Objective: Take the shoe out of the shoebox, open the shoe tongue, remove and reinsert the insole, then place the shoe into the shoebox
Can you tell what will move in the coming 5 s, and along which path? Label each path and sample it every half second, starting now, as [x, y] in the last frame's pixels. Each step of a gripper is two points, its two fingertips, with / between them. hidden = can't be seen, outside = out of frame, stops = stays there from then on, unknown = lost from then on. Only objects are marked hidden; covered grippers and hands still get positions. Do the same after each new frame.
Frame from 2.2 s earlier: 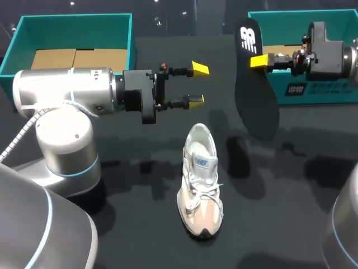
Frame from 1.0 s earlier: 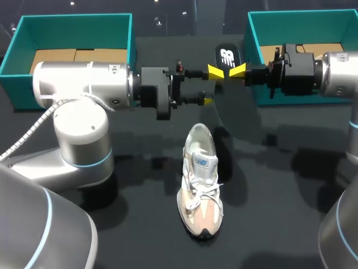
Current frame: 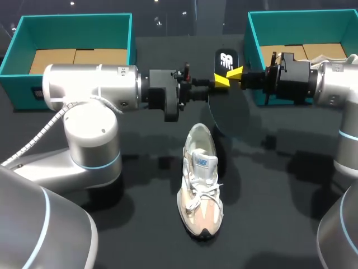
black and blue insole: [228, 98] [226, 94] [216, 94] [208, 95] [200, 97] [187, 88] [183, 80] [185, 79] [184, 88] [187, 98] [194, 104]
robot's left gripper: [229, 85]/[227, 93] [230, 88]/[230, 90] [216, 87]/[216, 89] [200, 92]/[199, 93] [199, 96]/[199, 98] [184, 92]/[184, 94] [183, 88]/[183, 90] [187, 86]/[187, 87] [185, 88]/[185, 88] [187, 92]/[187, 91] [195, 99]/[195, 98]
robot's right gripper: [226, 75]/[226, 76] [227, 74]/[227, 77] [240, 71]/[237, 93] [249, 73]/[244, 97] stops

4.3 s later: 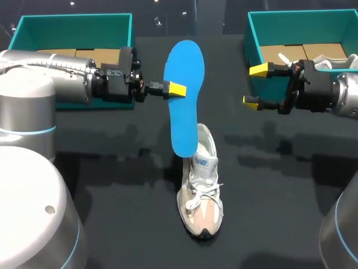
black and blue insole: [184, 96] [192, 102] [199, 107] [202, 109] stops
robot's left gripper: [186, 92]/[186, 92] [191, 96]/[191, 95] [201, 101]/[201, 100] [204, 102]/[204, 101] stops
robot's right gripper: [249, 72]/[243, 97] [249, 72]/[243, 97] [248, 75]/[244, 98] [246, 60]/[253, 84] [233, 42]/[253, 65] [208, 40]/[239, 56] [183, 45]/[221, 54] [181, 49]/[221, 52] [177, 44]/[216, 48] [198, 46]/[235, 56] [217, 50]/[250, 67]

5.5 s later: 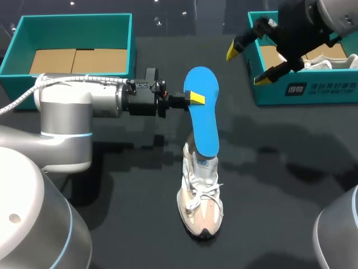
black and blue insole: [203, 110] [203, 110] [199, 98] [195, 86] [192, 73] [190, 64] [187, 66] [183, 67] [186, 70] [188, 74] [190, 77]
robot's left gripper: [204, 102]/[204, 101] [204, 102]/[204, 101] [204, 102]/[204, 101] [197, 90]/[197, 89] [195, 75]/[195, 75] [192, 74]/[192, 75] [189, 73]/[189, 75] [185, 73]/[185, 76] [184, 77]/[185, 79] [185, 78]/[185, 80] [191, 72]/[191, 74]
robot's right gripper: [227, 58]/[252, 80] [225, 68]/[240, 92] [231, 74]/[235, 99] [236, 79]/[236, 104] stops

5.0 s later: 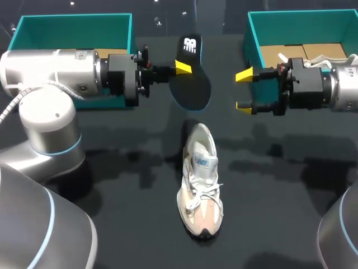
black and blue insole: [190, 77] [197, 78] [204, 80] [209, 82] [210, 83] [210, 86] [216, 86] [223, 84] [231, 81] [229, 82] [225, 83]
robot's left gripper: [191, 72]/[191, 74] [200, 72]/[200, 73] [207, 76]/[207, 77] [209, 77]/[209, 79] [210, 79]/[210, 80] [211, 81]/[211, 82] [198, 74]/[194, 89] [187, 70]/[177, 96] [175, 74]/[164, 104] [172, 72]/[161, 105] [161, 91]/[154, 120]
robot's right gripper: [235, 79]/[236, 103] [221, 81]/[224, 103] [211, 85]/[213, 100] [206, 88]/[208, 97] [205, 88]/[206, 96] [206, 91]/[206, 92] [212, 91]/[212, 92] [217, 94]/[217, 95] [228, 89]/[228, 89] [226, 88]/[226, 89] [221, 93]/[220, 94]

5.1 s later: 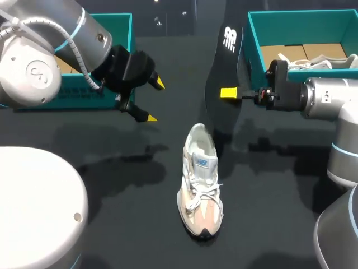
black and blue insole: [224, 83] [223, 85] [222, 87] [214, 89] [208, 90] [206, 92] [202, 95] [203, 97] [203, 99] [203, 99] [201, 101]
robot's left gripper: [161, 91]/[154, 120] [162, 110]/[156, 137] [164, 119]/[158, 145] [166, 128]/[161, 154] [171, 136]/[167, 161] [173, 137]/[169, 162] [178, 138]/[175, 163] [181, 138]/[178, 163] stops
robot's right gripper: [220, 93]/[220, 93] [219, 97]/[219, 97] [217, 102]/[217, 102] [211, 103]/[211, 103] [204, 105]/[204, 105] [202, 107]/[202, 107] [197, 111]/[197, 111] [198, 113]/[198, 112] [199, 114]/[199, 114] [198, 114]/[198, 114] [196, 117]/[196, 117]

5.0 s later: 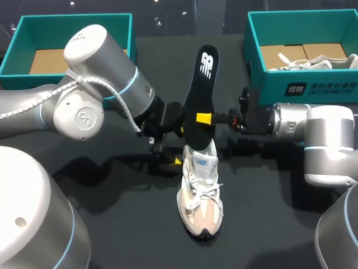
black and blue insole: [201, 101] [201, 106] [200, 111] [200, 118] [199, 127] [199, 133] [200, 134] stops
robot's right gripper: [196, 117]/[196, 117] [196, 121]/[196, 120] [195, 126]/[195, 125] [196, 133]/[196, 132] [196, 142]/[196, 142] [196, 150]/[196, 150] [196, 151]/[196, 150] [196, 150]/[196, 148] [195, 144]/[195, 141] [194, 132]/[193, 128] [193, 131]/[193, 130]

